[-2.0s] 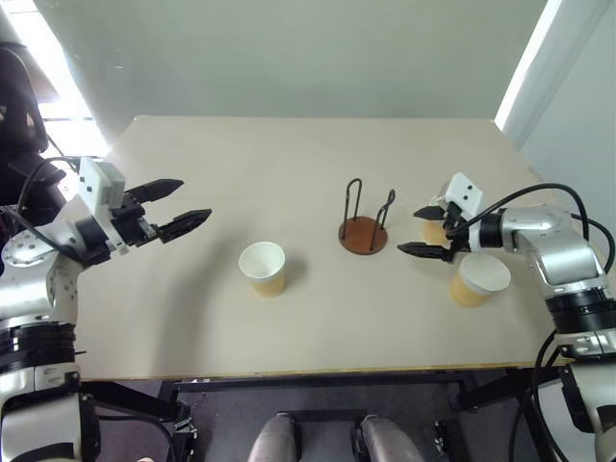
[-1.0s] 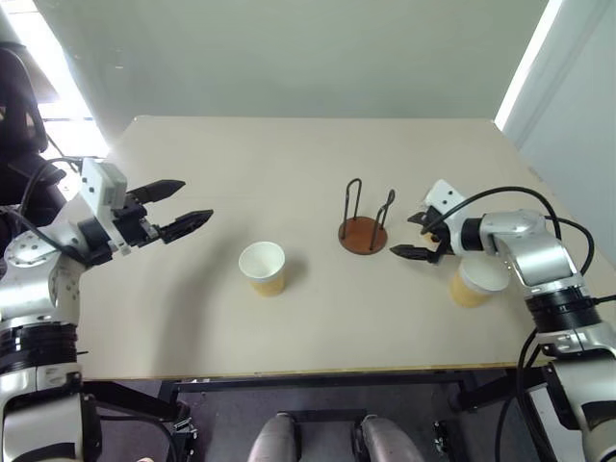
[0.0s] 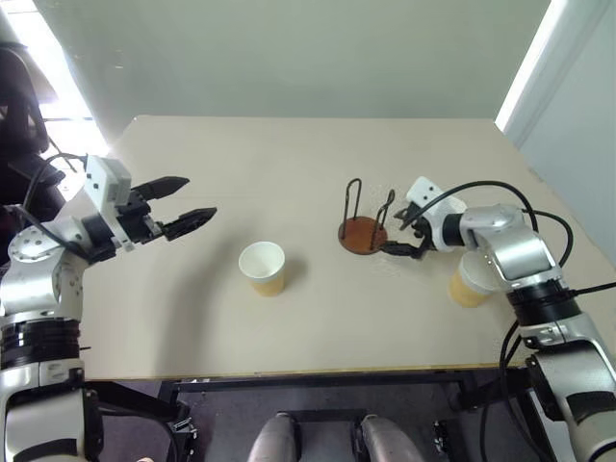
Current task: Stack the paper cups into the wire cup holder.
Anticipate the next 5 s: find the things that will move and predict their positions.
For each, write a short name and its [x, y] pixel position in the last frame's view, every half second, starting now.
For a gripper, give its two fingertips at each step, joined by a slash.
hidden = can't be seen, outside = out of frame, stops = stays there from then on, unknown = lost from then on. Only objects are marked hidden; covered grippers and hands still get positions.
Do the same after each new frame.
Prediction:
wire cup holder with wooden base: [366, 220] [365, 220] [365, 220] [363, 221] [357, 239] [367, 259] [365, 270] stops
left gripper: [190, 179]/[217, 208] [206, 188]/[224, 222] [223, 197]/[232, 238] [229, 203]/[238, 242] [231, 197]/[240, 237] [231, 197]/[240, 236] [232, 196]/[240, 235] [233, 196]/[242, 234] [233, 193]/[243, 230] [233, 190]/[243, 226] [245, 188]/[253, 226]
right gripper: [394, 216]/[379, 247] [388, 212]/[372, 244] [382, 211]/[366, 243] [371, 224]/[368, 229] [369, 239]/[366, 244] [383, 259]/[381, 264] [384, 270]/[383, 275] [385, 269]/[385, 275] [385, 267]/[389, 287] [412, 244]/[415, 265] [425, 222]/[428, 250]

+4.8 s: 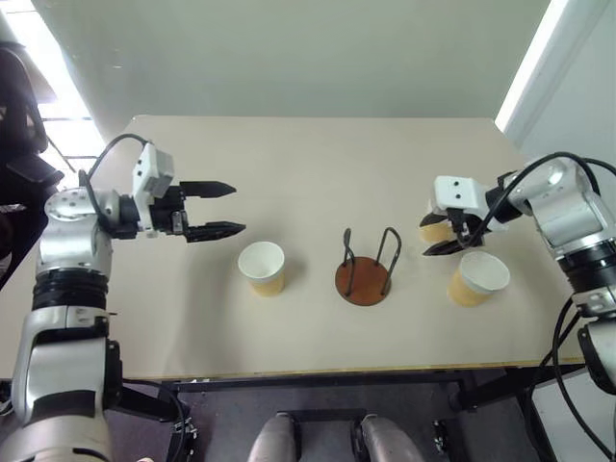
yellow and white paper cup: [441, 219] [441, 219] [441, 219] [440, 219] [434, 205] [420, 183] [403, 189] [390, 208] [383, 229] [378, 253] [374, 261]
left gripper: [237, 190]/[246, 226] [258, 185]/[262, 226] [278, 186]/[277, 229] [290, 190]/[285, 236] [287, 195]/[283, 239] [294, 198]/[291, 238] [301, 200]/[299, 240] [301, 202]/[298, 241] [298, 202]/[296, 241] [296, 201]/[295, 241] [276, 196]/[274, 237]
right gripper: [420, 225]/[423, 254] [434, 217]/[436, 244] [444, 213]/[448, 237] [448, 219]/[452, 233] [441, 213]/[443, 220] [429, 195]/[431, 202] [412, 203]/[414, 210] [401, 223]/[403, 229] [396, 238]/[399, 246] [387, 221]/[396, 244] [406, 210]/[414, 243]

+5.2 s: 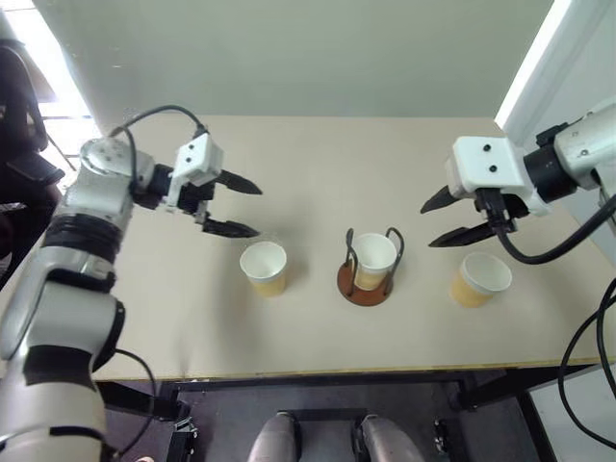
left gripper: [263, 193]/[260, 234] [235, 211]/[223, 255] [234, 232]/[215, 275] [237, 235]/[214, 277] [241, 243]/[215, 284] [244, 251]/[216, 290] [241, 257]/[220, 285] [237, 263]/[226, 277] [242, 258]/[232, 268] [261, 243]/[238, 265] [268, 245]/[240, 268]
right gripper: [421, 212]/[428, 245] [387, 219]/[398, 252] [398, 216]/[407, 247] [402, 217]/[410, 249] [403, 219]/[411, 251] [403, 221]/[412, 253] stops

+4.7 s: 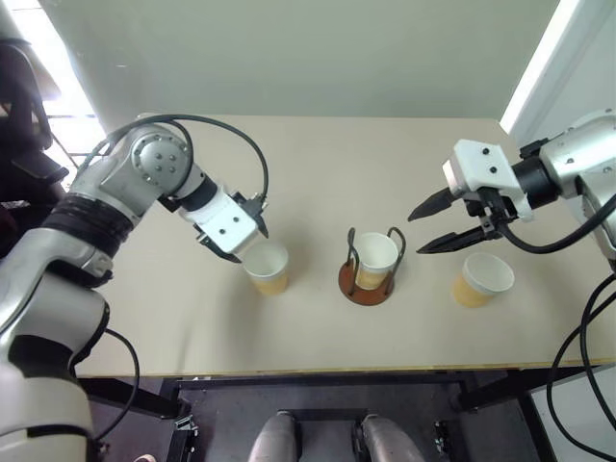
wire cup holder with wooden base: [371, 269] [371, 269] [371, 269] [372, 269] [373, 269] [381, 272] [382, 272] [384, 271] [386, 269] stops
yellow and white paper cup: [374, 261] [375, 261] [376, 260] [377, 260] [378, 261] [388, 264] [389, 264] [390, 263] stops
yellow and white paper cup: [267, 267] [267, 267] [268, 267] [274, 255] [297, 195] [361, 163] [381, 170] [401, 194] [402, 218] [398, 227] [393, 233]
yellow and white paper cup: [483, 280] [483, 280] [484, 280] [484, 280] [486, 282] [497, 286] stops
left gripper: [269, 238]/[242, 263] [267, 249]/[239, 272] [263, 263]/[244, 279] [263, 265]/[259, 271] [289, 207]/[285, 213] [351, 178]/[348, 183] [370, 183]/[367, 189] [387, 206]/[383, 212] [387, 227]/[383, 233] [383, 232]/[377, 238] [379, 234]/[372, 241]
right gripper: [407, 220]/[416, 252] [408, 220]/[416, 252] [408, 221]/[417, 252] [411, 224]/[419, 255] [422, 230]/[428, 260] [438, 235]/[443, 264] [445, 241]/[450, 271] stops

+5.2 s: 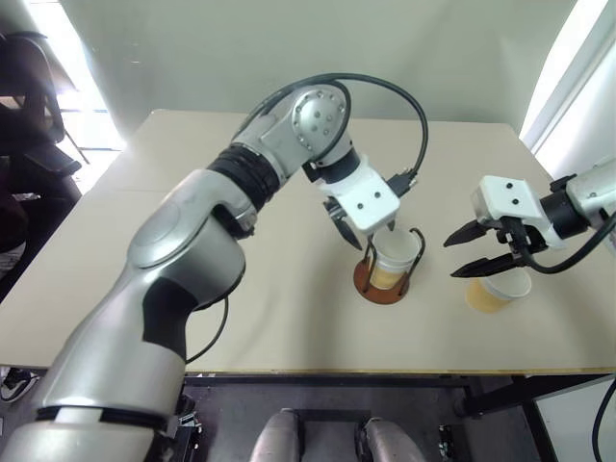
yellow and white paper cup: [498, 286] [498, 286] [498, 286] [496, 286] [496, 287] [494, 272] [469, 220] [438, 190] [420, 206] [405, 230] [391, 255]
left gripper: [392, 231]/[362, 250] [419, 178]/[384, 227] [391, 188]/[362, 238] [383, 193]/[355, 244] [367, 180]/[346, 231] [331, 206]/[314, 252] [320, 213]/[305, 256] [322, 217]/[308, 259] [324, 221]/[309, 263] [325, 225]/[308, 267] [326, 228]/[308, 270]
right gripper: [443, 245]/[450, 275] [458, 244]/[463, 274] [494, 264]/[501, 294] [495, 279]/[506, 309] [495, 297]/[499, 310] [497, 284]/[500, 291] [477, 234]/[479, 240] [449, 202]/[450, 212] [429, 210]/[435, 225] [412, 226]/[423, 246] [394, 243]/[411, 268]

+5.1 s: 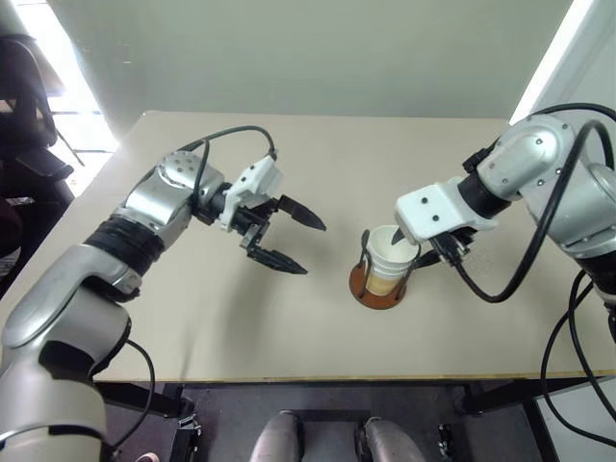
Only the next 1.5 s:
left gripper: [326, 230]/[308, 272] [317, 198]/[304, 244] [265, 174]/[284, 201] [237, 161]/[266, 184]
right gripper: [392, 244]/[410, 269] [444, 199]/[447, 228] [463, 188]/[449, 207] [450, 188]/[437, 207]

